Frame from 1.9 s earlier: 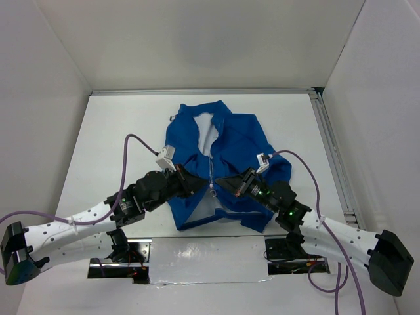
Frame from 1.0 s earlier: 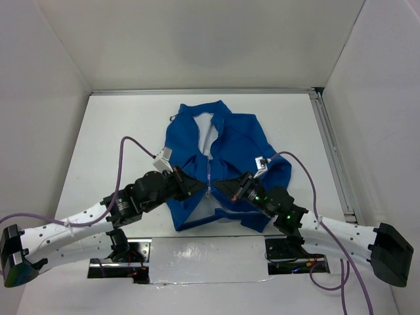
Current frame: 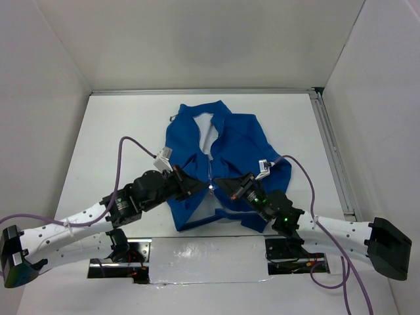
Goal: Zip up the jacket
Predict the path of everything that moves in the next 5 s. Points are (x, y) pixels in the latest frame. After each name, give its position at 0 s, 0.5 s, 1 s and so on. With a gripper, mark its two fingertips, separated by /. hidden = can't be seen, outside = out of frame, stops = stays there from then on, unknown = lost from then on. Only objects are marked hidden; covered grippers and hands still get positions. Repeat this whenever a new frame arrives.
robot's left gripper: (206, 185)/(207, 184) (207, 188)/(209, 188) (209, 193)/(213, 192) (212, 193)/(212, 193) (211, 197)/(211, 197) (211, 201)/(211, 201) (204, 206)/(215, 207) (197, 208)/(210, 205) (205, 202)/(213, 202) (210, 200)/(213, 200) (211, 199)/(211, 199)
robot's right gripper: (215, 177)/(215, 177) (217, 179)/(217, 179) (215, 182)/(215, 182) (216, 183)/(216, 183) (217, 176)/(217, 176) (216, 180)/(216, 180) (218, 186)/(218, 186) stops

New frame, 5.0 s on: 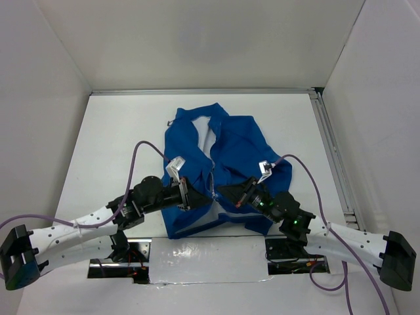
robot's left gripper: (211, 199)/(211, 199) (207, 206)/(207, 206) (208, 211)/(208, 211) (211, 212)/(211, 212) (212, 211)/(212, 211) (219, 207)/(219, 207) (214, 192)/(214, 192) (214, 186)/(214, 186) (215, 187)/(215, 187) (213, 186)/(213, 186) (210, 192)/(210, 192)
robot's right gripper: (217, 186)/(217, 186) (214, 188)/(214, 188) (213, 190)/(213, 190) (216, 190)/(216, 190) (217, 188)/(217, 188) (222, 182)/(227, 182) (217, 188)/(236, 181) (214, 200)/(234, 190) (214, 191)/(226, 185) (218, 187)/(219, 187) (218, 193)/(218, 193)

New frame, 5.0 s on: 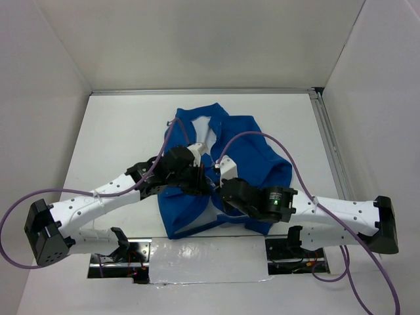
robot's left gripper: (210, 192)/(210, 192) (210, 197)/(210, 197) (206, 209)/(206, 209) (202, 217)/(202, 217) (203, 211)/(203, 211) (191, 220)/(191, 220) (194, 211)/(194, 211) (204, 179)/(204, 179) (194, 164)/(194, 164) (199, 166)/(199, 166) (199, 162)/(199, 162)
robot's right gripper: (218, 193)/(218, 193) (219, 188)/(219, 188) (218, 174)/(218, 174) (220, 175)/(225, 173) (212, 184)/(226, 179) (191, 190)/(205, 186) (195, 193)/(209, 187) (203, 167)/(215, 155) (205, 186)/(212, 171) (208, 175)/(221, 158) (216, 166)/(216, 166)

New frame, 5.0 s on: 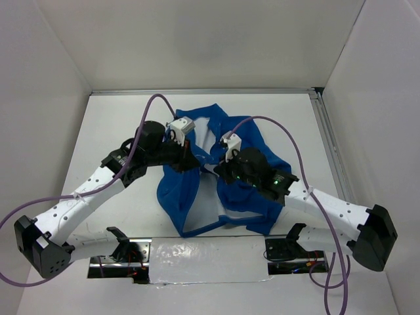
robot's left gripper: (199, 163)/(199, 163) (203, 148)/(203, 148) (197, 143)/(197, 143) (196, 142)/(196, 142) (194, 158)/(194, 158) (187, 171)/(209, 172) (192, 208)/(208, 201) (208, 205)/(223, 194) (204, 185)/(214, 170) (206, 176)/(209, 172) (205, 174)/(207, 173)
robot's right gripper: (216, 167)/(216, 167) (220, 163)/(220, 163) (215, 162)/(215, 162) (210, 162)/(210, 162) (207, 166)/(207, 166) (209, 172)/(210, 172) (211, 176)/(211, 176) (215, 176)/(216, 176) (213, 184)/(213, 184) (213, 188)/(213, 188) (209, 194)/(209, 193)

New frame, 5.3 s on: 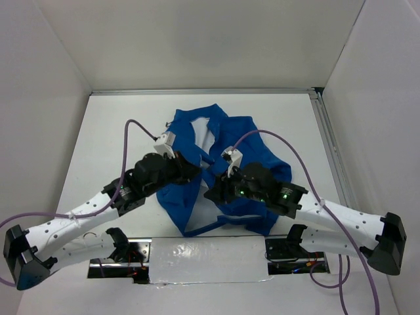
blue zip-up jacket: (222, 171) (221, 171) (221, 171) (221, 171) (221, 171) (221, 171) (221, 171) (222, 171) (226, 167) (232, 158) (231, 162)
robot's left gripper: (198, 167)/(200, 167) (185, 153)/(186, 154) (187, 161)/(187, 163) (188, 168)/(189, 170) (189, 168)/(189, 170) (188, 170)/(188, 172) (188, 166)/(188, 168) (183, 164)/(184, 166) (183, 180)/(184, 181) (181, 185)/(182, 186) (169, 196)/(182, 194)
robot's right gripper: (204, 194)/(212, 188) (217, 166)/(226, 161) (203, 166)/(210, 155) (197, 169)/(203, 156) (196, 169)/(199, 156) (193, 169)/(195, 156) (192, 161)/(192, 161) (195, 152)/(195, 152) (221, 116)/(221, 116) (241, 79)/(241, 79) (260, 65)/(282, 71)

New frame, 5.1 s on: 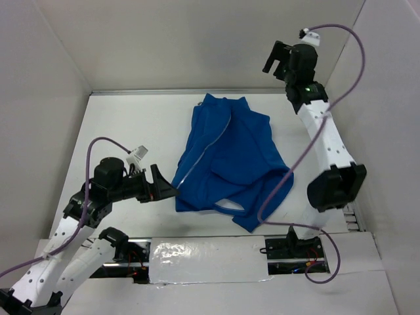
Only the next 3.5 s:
blue zip-up jacket: (230, 163) (230, 163) (230, 163) (230, 163) (231, 161) (233, 150) (232, 136) (228, 135)
robot's left gripper: (165, 193)/(179, 191) (155, 190)/(171, 186) (164, 169)/(182, 162) (182, 114)/(199, 109) (206, 121)/(206, 121) (192, 75)/(193, 75) (147, 41)/(148, 41) (150, 104)/(172, 106)
robot's right gripper: (269, 60)/(291, 67) (279, 104)/(302, 114) (266, 142)/(286, 151) (256, 133)/(275, 139) (263, 134)/(263, 134) (296, 90)/(296, 90) (331, 81)/(331, 81) (259, 118)/(276, 123)

